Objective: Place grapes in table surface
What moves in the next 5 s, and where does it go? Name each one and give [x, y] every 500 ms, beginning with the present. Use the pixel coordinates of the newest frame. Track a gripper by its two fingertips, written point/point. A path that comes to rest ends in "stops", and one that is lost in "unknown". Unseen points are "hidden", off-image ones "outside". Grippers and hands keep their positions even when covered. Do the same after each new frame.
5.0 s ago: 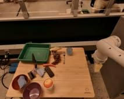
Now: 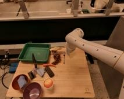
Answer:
robot's right gripper: [70, 57]/[64, 46] [68, 56]/[63, 48] [67, 57]/[61, 46] [66, 57]/[60, 47] [65, 57]/[59, 47] [64, 57]/[58, 47] [64, 57]/[58, 47] [64, 57]/[57, 47] [64, 57]/[56, 47] [64, 57]/[56, 48] [64, 57]/[55, 48]

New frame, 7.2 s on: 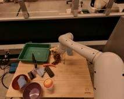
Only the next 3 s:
robot's right gripper: [62, 59]/[54, 51] [62, 60]/[54, 52] [62, 60]/[53, 53] [62, 60]/[53, 54] [62, 60]/[52, 55] [59, 60]/[53, 57] [56, 58]/[55, 57]

